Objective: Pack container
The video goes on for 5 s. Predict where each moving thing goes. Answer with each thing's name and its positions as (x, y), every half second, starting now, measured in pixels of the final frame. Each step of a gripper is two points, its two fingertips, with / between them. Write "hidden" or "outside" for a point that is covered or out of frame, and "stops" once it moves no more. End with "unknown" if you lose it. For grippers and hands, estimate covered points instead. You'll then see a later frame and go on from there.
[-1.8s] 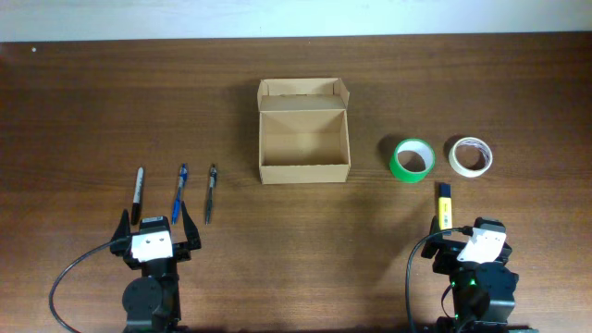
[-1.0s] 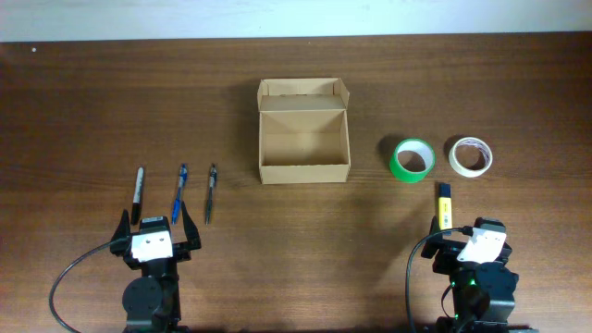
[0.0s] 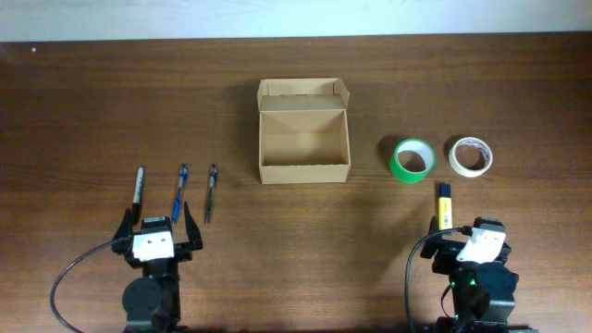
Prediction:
green tape roll: (413, 160) (413, 160) (413, 160) (413, 160) (413, 160) (413, 161) (413, 162) (412, 142) (310, 117) (294, 132) (288, 140)
robot's left gripper: (131, 210)/(184, 204) (134, 193)/(188, 192) (101, 105)/(154, 105) (109, 101)/(158, 100) stops
robot's right gripper: (435, 219)/(482, 226) (428, 210)/(475, 212) (449, 160)/(504, 163) (444, 108)/(484, 116) (418, 140)/(450, 153) (419, 155)/(448, 165) (426, 171)/(434, 174) (427, 155)/(428, 155) (326, 106)/(326, 106) (302, 122)/(302, 122) (299, 130)/(299, 130)

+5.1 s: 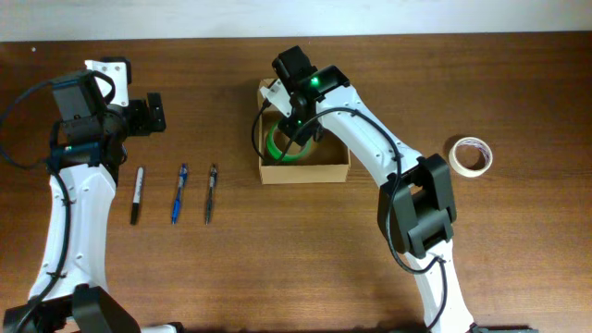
white masking tape roll: (471, 156) (471, 156) (471, 156) (471, 156) (471, 156) (471, 156) (467, 157) (462, 158) (397, 151) (333, 144) (289, 136)
robot's right gripper: (298, 130)/(298, 129) (297, 135)/(302, 130) (319, 80)/(335, 66) (498, 105)/(523, 113) (477, 167)/(496, 178) (476, 165)/(494, 176) (477, 176)/(483, 181) (473, 162)/(474, 162) (354, 91)/(354, 91) (304, 121)/(304, 121) (295, 120)/(296, 119)

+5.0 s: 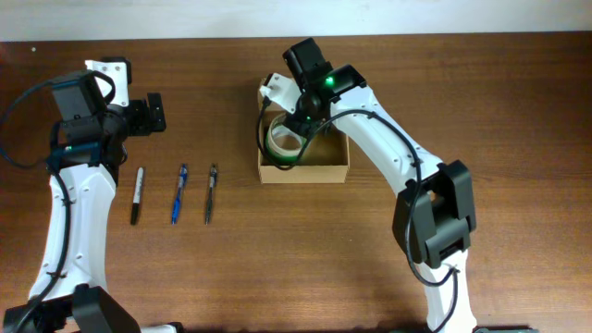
yellow highlighter: hidden hidden hidden (445, 208) (445, 208) (445, 208) (445, 208) (442, 161) (439, 110) (319, 80) (301, 136)
robot's right gripper: (295, 120)/(296, 119) (292, 126)/(295, 120) (296, 85)/(313, 66) (480, 99)/(523, 100) (440, 179)/(472, 182) (433, 209)/(461, 212) (432, 214)/(457, 216) (441, 213)/(445, 214) (435, 107)/(438, 107) (314, 98)/(316, 94) (303, 138)/(303, 136)

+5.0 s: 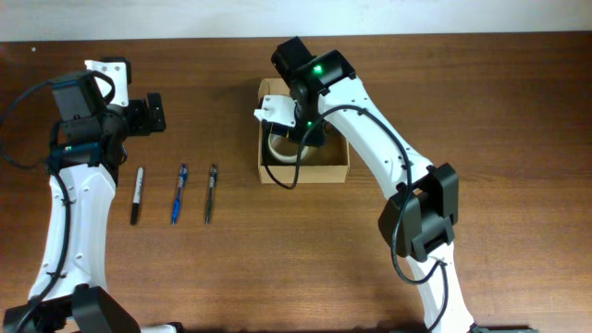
yellow highlighter: (301, 136) (302, 157) (302, 160) (302, 160) hidden hidden hidden hidden hidden hidden hidden
robot's left gripper: (109, 101)/(158, 100) (109, 101)/(158, 100) (109, 101)/(158, 100) (109, 101)/(158, 100) (109, 101)/(158, 100) (109, 101)/(158, 100) (123, 112)/(170, 112) (110, 171)/(154, 168) (123, 199)/(155, 192) (120, 188)/(151, 186) (128, 189)/(159, 191)
robot's right gripper: (303, 138)/(303, 136) (308, 157)/(308, 154) (307, 162)/(307, 160) (307, 167)/(308, 156) (305, 156)/(308, 138) (463, 42)/(513, 30) (488, 92)/(535, 108) (478, 97)/(521, 114) stops

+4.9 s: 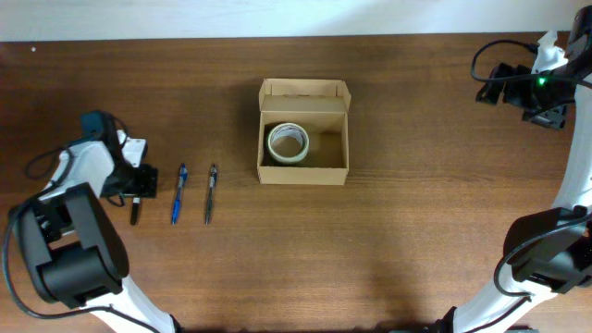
black and white marker: (137, 195) (138, 197) (139, 197) (139, 197) (143, 181) (150, 106) (207, 98) (288, 141) (297, 156) (307, 158) (313, 157)
robot's left gripper: (125, 192)/(155, 193) (142, 187)/(155, 188) (138, 189)/(163, 190) (139, 195)/(160, 196) (144, 196)/(144, 196) (131, 120)/(132, 120) (257, 85)/(257, 85) (298, 141)/(298, 141) (304, 154)/(304, 155) (302, 150)/(304, 160) (293, 138)/(296, 152)

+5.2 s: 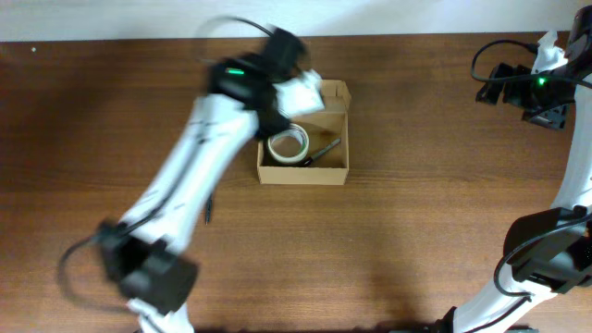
blue pen: hidden (179, 193) (179, 193) (179, 193) (180, 193) (166, 91) hidden (295, 160) (297, 161) hidden hidden
robot's left gripper: (266, 106)/(274, 126) (163, 158)/(185, 166) (175, 185)/(193, 189) (178, 199)/(186, 200) (181, 198)/(182, 198) (171, 88)/(172, 88) (290, 125)/(290, 126) (291, 165)/(291, 166) (292, 157)/(295, 176) (282, 128)/(288, 151) (163, 140)/(185, 148)

